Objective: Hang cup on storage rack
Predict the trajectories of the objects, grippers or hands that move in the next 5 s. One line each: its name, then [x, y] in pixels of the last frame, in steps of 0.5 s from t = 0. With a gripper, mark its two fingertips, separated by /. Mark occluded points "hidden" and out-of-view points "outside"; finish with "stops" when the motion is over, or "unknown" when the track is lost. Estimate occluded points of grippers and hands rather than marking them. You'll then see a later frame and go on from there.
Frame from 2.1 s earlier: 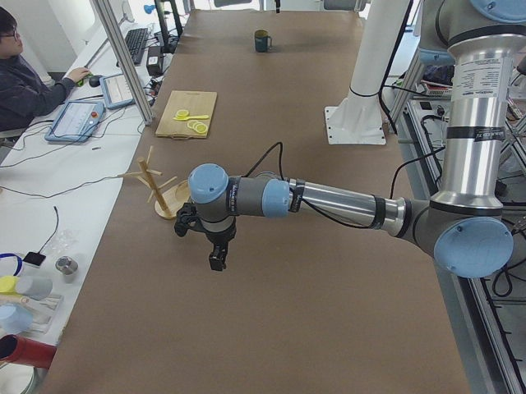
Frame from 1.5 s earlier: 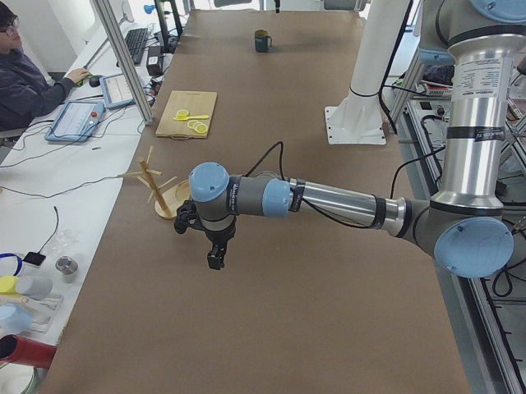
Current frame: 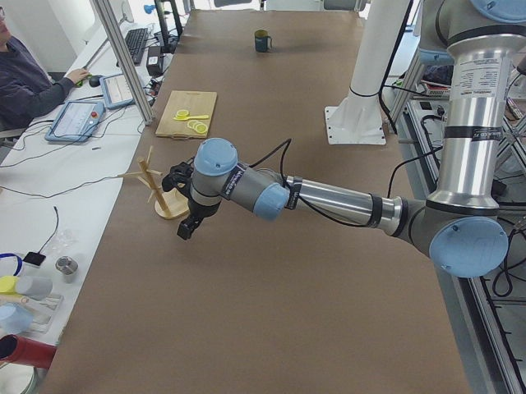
dark teal mug: [262, 41] [262, 41] [262, 41] [262, 41] [262, 41] [262, 41] [261, 41] [261, 41] [257, 41] [253, 46] [249, 61]
robot's right gripper: [262, 8]/[259, 1] [264, 16]/[260, 9] [260, 26]/[257, 18] [259, 33]/[256, 26] [261, 36]/[259, 28] [261, 36]/[259, 30] [260, 34]/[260, 34] [259, 34]/[259, 33] [255, 32]/[255, 31] [255, 36]/[255, 36] [253, 51]/[254, 51]

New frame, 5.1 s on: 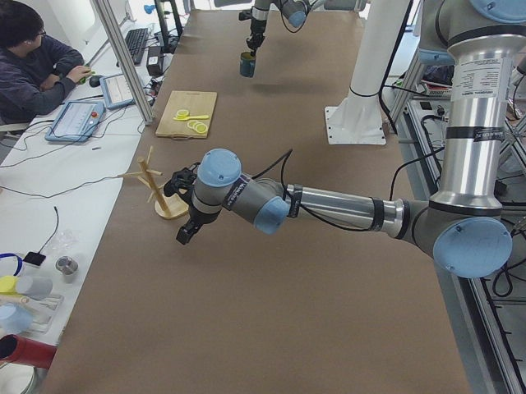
dark teal mug: [247, 65] [248, 83] [248, 99] [247, 111] [248, 114] stops
robot's left gripper: [186, 240]/[206, 219] [186, 241]/[206, 220] [186, 241]/[206, 220] [186, 240]/[206, 218] [185, 239]/[205, 218] [185, 239]/[205, 217] [187, 224]/[207, 204] [207, 189]/[225, 170] [217, 175]/[234, 158] [226, 159]/[241, 145] [228, 149]/[241, 136]
robot's right gripper: [253, 57]/[253, 57] [257, 75]/[257, 75] [254, 95]/[254, 95] [256, 106]/[257, 106] [256, 112]/[259, 111] [245, 96]/[256, 93] [239, 66]/[250, 58] [238, 39]/[243, 30] [244, 13]/[246, 4] outside outside

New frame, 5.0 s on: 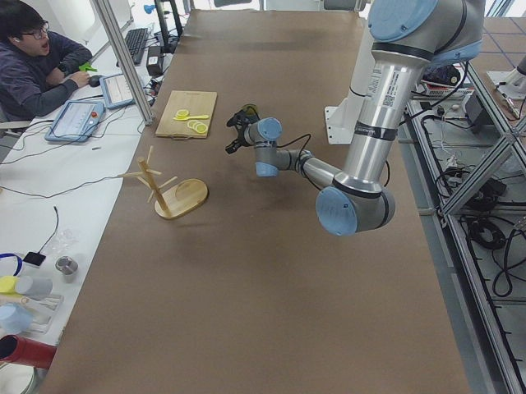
robot's left gripper: [228, 148]/[241, 136] [236, 143]/[249, 132] [243, 138]/[255, 128] [244, 134]/[255, 124] [245, 133]/[253, 125] [245, 130]/[252, 124] [245, 131]/[251, 126] [245, 132]/[250, 127] [245, 130]/[250, 126] stops

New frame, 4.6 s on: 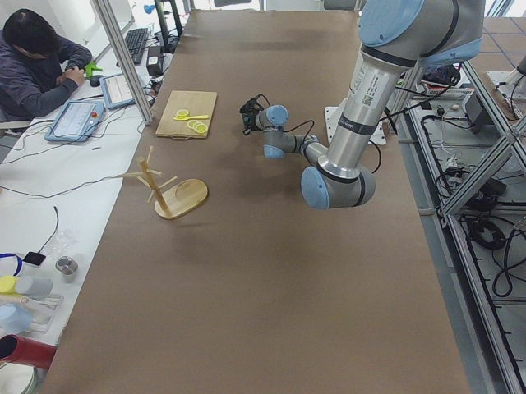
dark teal mug: [250, 117] [250, 117] [248, 115] [245, 113] [235, 108] [224, 104] [215, 98] [209, 92] [195, 92] [179, 97] [165, 112]
robot's left gripper: [245, 129]/[248, 126] [246, 128]/[247, 127] [244, 126]/[245, 126] [241, 123]/[242, 123] [235, 119]/[235, 119] [229, 118]/[229, 118] [223, 117]/[223, 116] [220, 106]/[220, 105] [211, 98]/[210, 97] [196, 102]/[195, 101] [178, 113]/[177, 113]
robot's right gripper: outside outside outside outside outside [265, 2]/outside [263, 9]/[262, 2] stops

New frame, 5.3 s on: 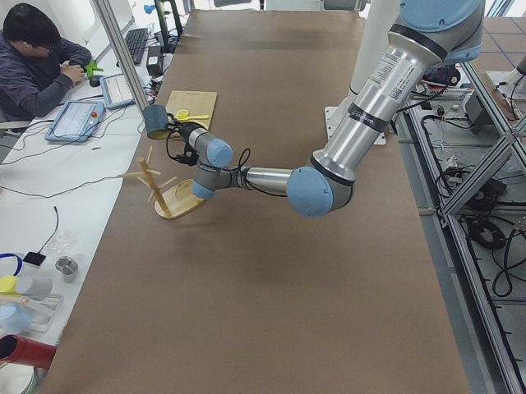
dark teal mug: [157, 121] [157, 132] [156, 142] [156, 150] [154, 153] stops
robot's left gripper: [174, 121]/[173, 121] [175, 134]/[174, 134] [174, 143]/[173, 143] [173, 148]/[172, 148] [171, 151]/[170, 151] [172, 151]/[169, 151] [183, 152]/[163, 148] [190, 144]/[170, 138] [204, 126]/[185, 116] [214, 128]/[202, 110] [218, 141]/[216, 118]

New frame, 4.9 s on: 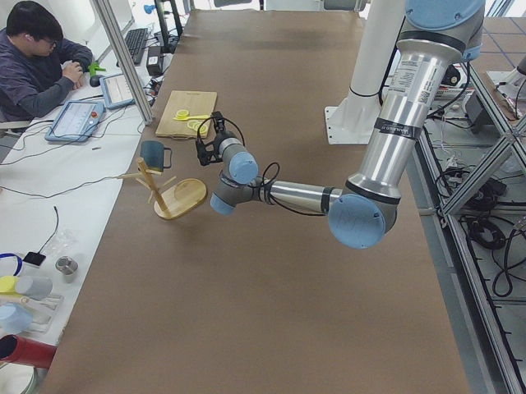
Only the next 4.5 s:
robot's left gripper: [218, 139]/[214, 116] [215, 153]/[221, 130] [203, 170]/[216, 150] [185, 188]/[204, 173] [168, 207]/[191, 196] [166, 240]/[189, 227] [163, 253]/[185, 234] [173, 267]/[190, 244] [195, 286]/[208, 260] [205, 283]/[218, 257]

